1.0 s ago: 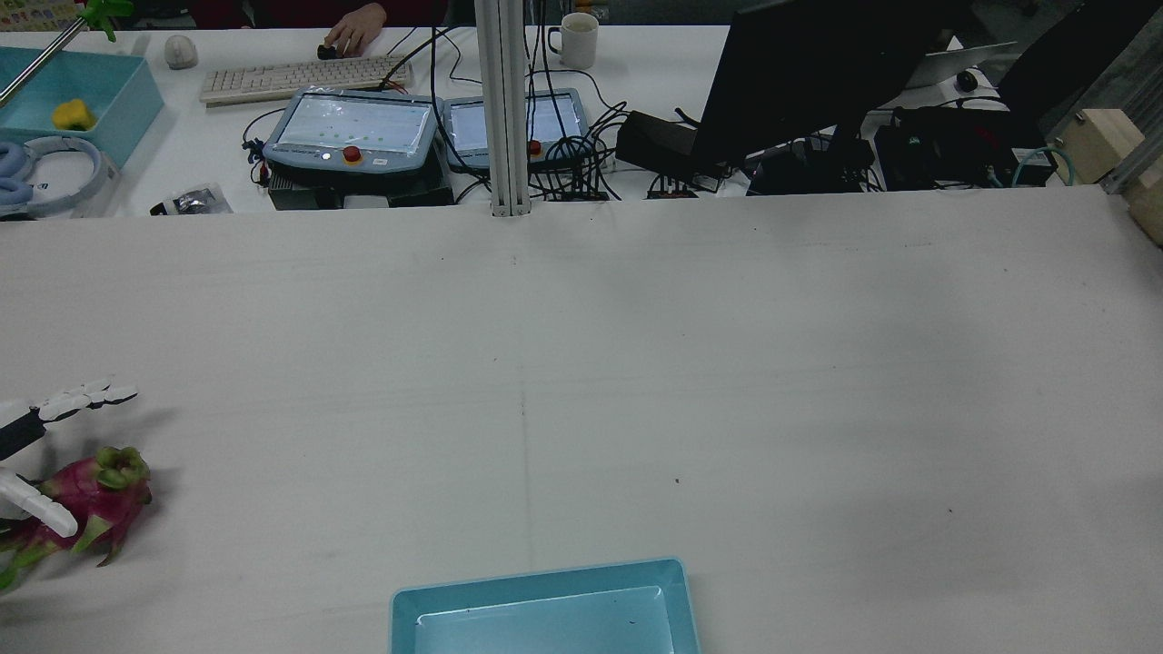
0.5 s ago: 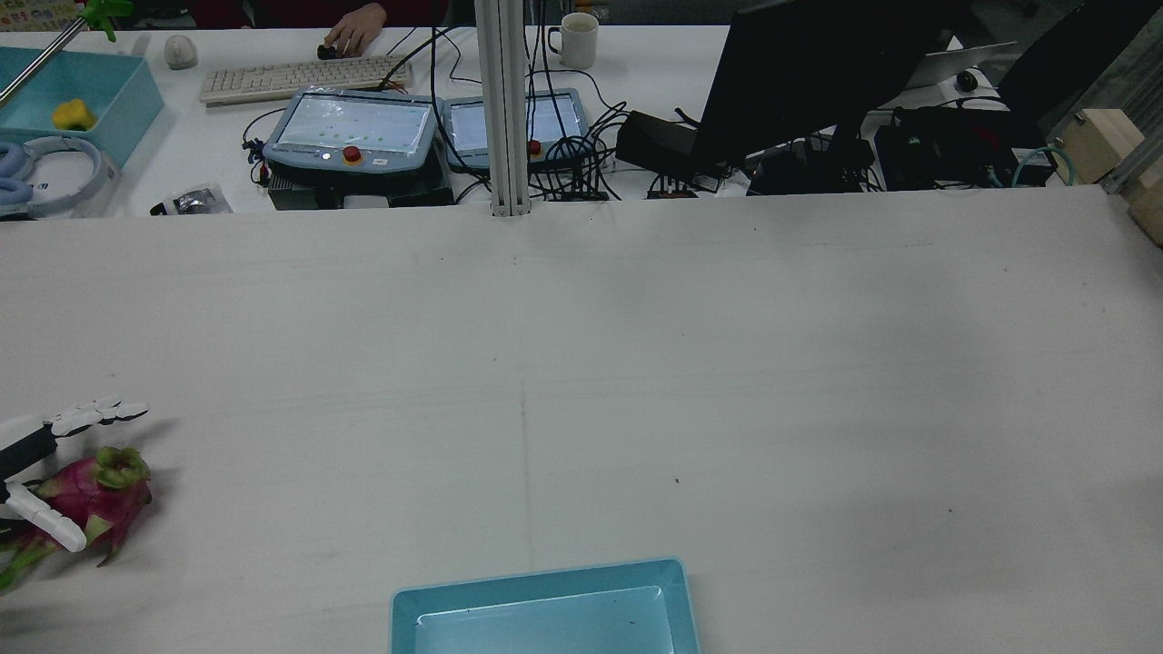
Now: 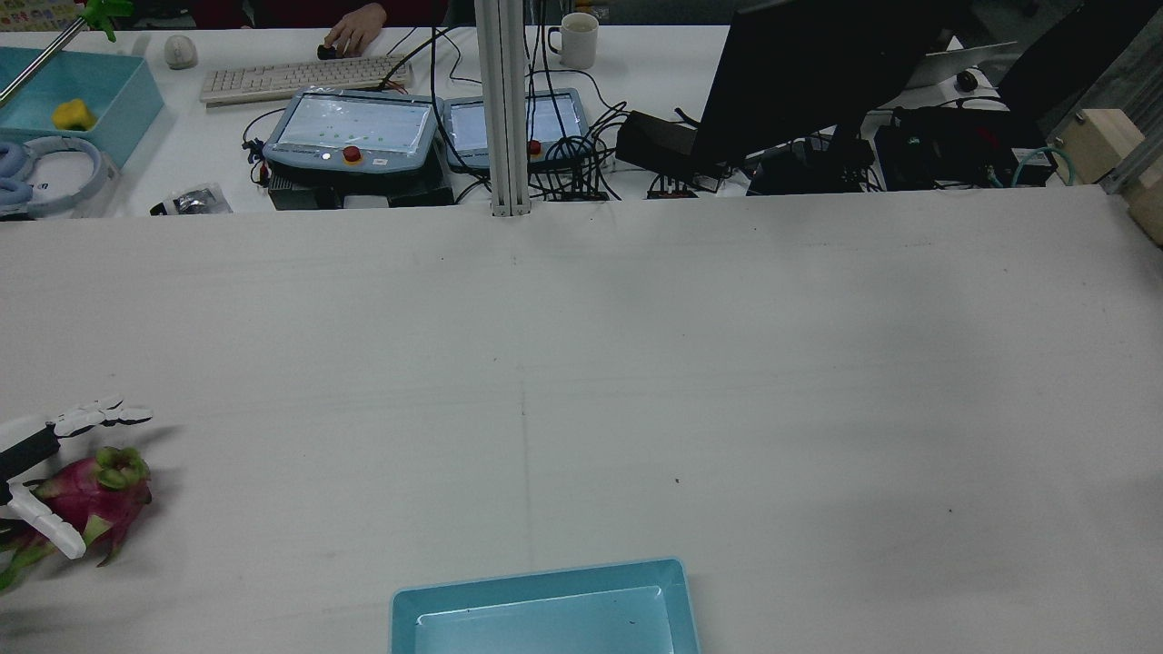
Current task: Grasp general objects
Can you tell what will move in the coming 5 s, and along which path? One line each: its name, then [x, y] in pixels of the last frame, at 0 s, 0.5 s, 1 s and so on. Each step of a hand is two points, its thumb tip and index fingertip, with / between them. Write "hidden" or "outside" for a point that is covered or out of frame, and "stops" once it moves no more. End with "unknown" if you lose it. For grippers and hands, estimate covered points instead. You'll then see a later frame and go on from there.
pink dragon fruit: [84, 507] [84, 507] [84, 507] [83, 507] [73, 524] [65, 534] [81, 507] [103, 473] [128, 442] [242, 489] [343, 537]
left hand, white five-fingered robot hand: [78, 552]/[149, 416] [75, 556]/[142, 436] [78, 549]/[129, 445] [89, 554]/[120, 451] [107, 522]/[101, 469] [108, 489]/[83, 472] [121, 442]/[96, 434] [137, 393]/[115, 388] [158, 347]/[138, 345] [292, 401]/[274, 392] [408, 456]/[391, 441]

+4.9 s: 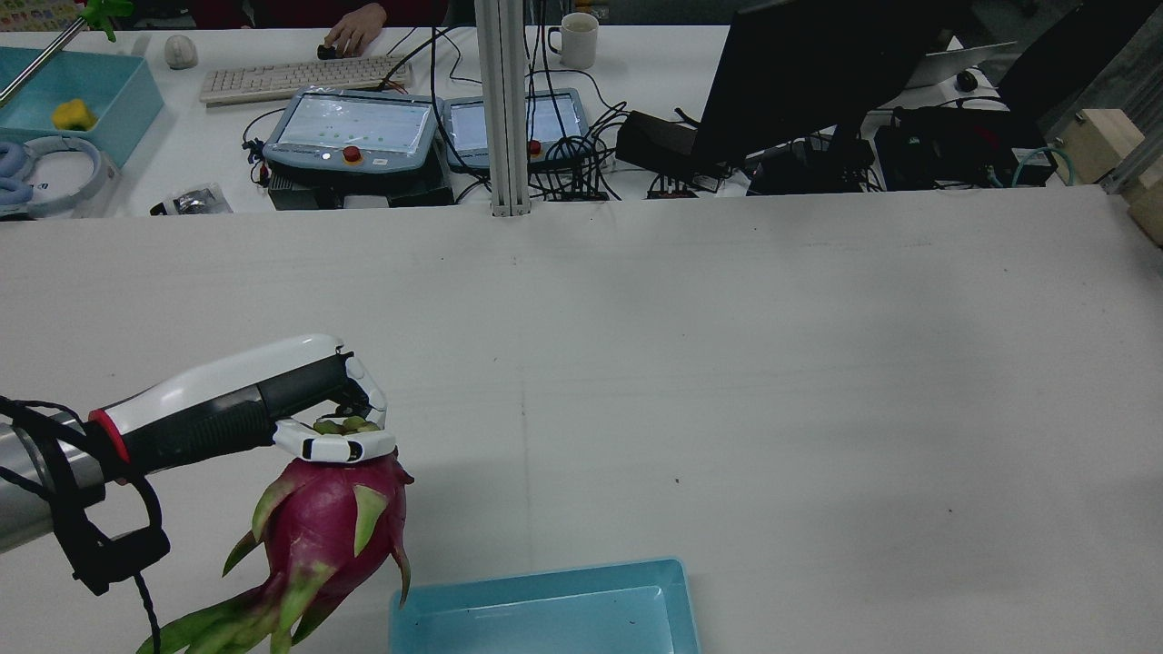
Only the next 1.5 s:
pink dragon fruit: [327, 525] [392, 572] [456, 619] [494, 647]
left hand, white five-fingered robot hand: [393, 441]/[376, 427] [456, 501]/[434, 482] [520, 561]/[493, 536] [558, 596]/[527, 569]

